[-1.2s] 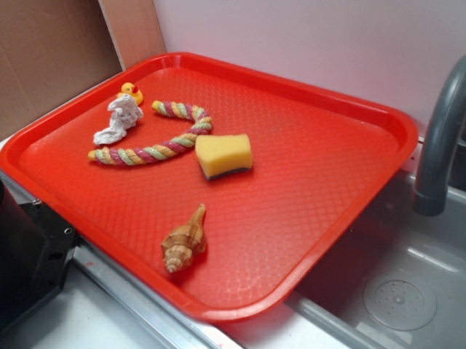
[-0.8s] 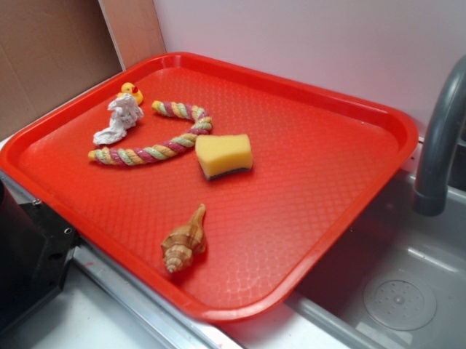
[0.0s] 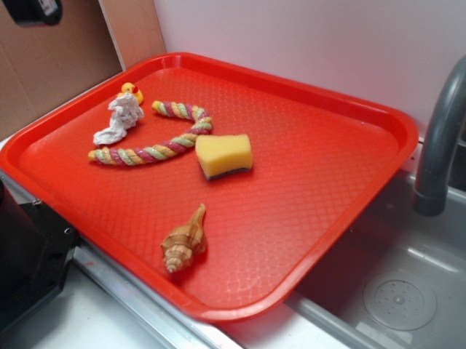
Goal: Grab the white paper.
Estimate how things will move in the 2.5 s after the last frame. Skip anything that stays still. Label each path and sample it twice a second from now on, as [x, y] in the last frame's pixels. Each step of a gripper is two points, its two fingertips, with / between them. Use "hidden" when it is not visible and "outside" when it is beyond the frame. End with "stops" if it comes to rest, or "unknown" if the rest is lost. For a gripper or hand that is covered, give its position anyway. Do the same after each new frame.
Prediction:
crumpled white paper: [121, 119] [121, 119] [122, 120] [127, 120] [115, 117] [91, 72]
robot's right gripper: outside/[46, 24] [24, 62]/[84, 55] [72, 94]/[126, 84] [111, 123]/[157, 114] [126, 122]/[148, 117] [115, 88]/[129, 88]

